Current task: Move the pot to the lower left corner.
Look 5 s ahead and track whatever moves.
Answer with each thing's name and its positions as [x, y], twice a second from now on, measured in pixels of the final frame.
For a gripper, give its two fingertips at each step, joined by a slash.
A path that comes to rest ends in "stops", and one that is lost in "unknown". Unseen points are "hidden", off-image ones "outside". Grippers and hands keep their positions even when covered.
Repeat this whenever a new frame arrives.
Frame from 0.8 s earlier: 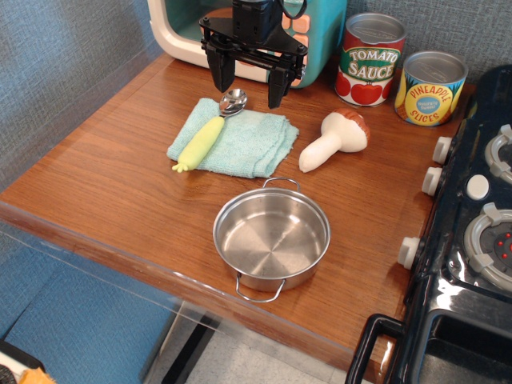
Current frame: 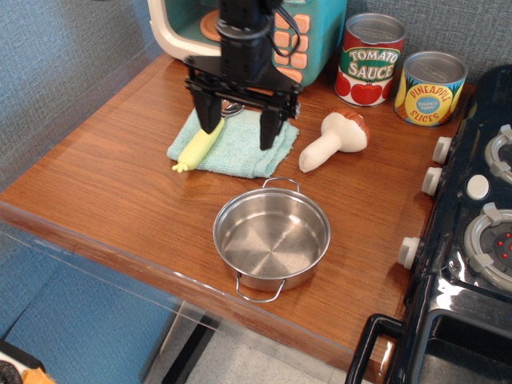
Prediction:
steel pot with two handles: [272, 239] [272, 239] [272, 239] [272, 238] [265, 224] [235, 198] [140, 164] [105, 165] [96, 165] [92, 166] [91, 168]
black robot gripper: [209, 132]/[266, 149] [189, 178]/[251, 193] [189, 224]/[250, 241] [202, 248]/[253, 264] [200, 230]/[230, 239] [172, 200]/[186, 204] [80, 174]/[94, 175] [48, 178]/[63, 177] [39, 179]/[56, 178] [28, 161]/[66, 163] [33, 130]/[91, 138]

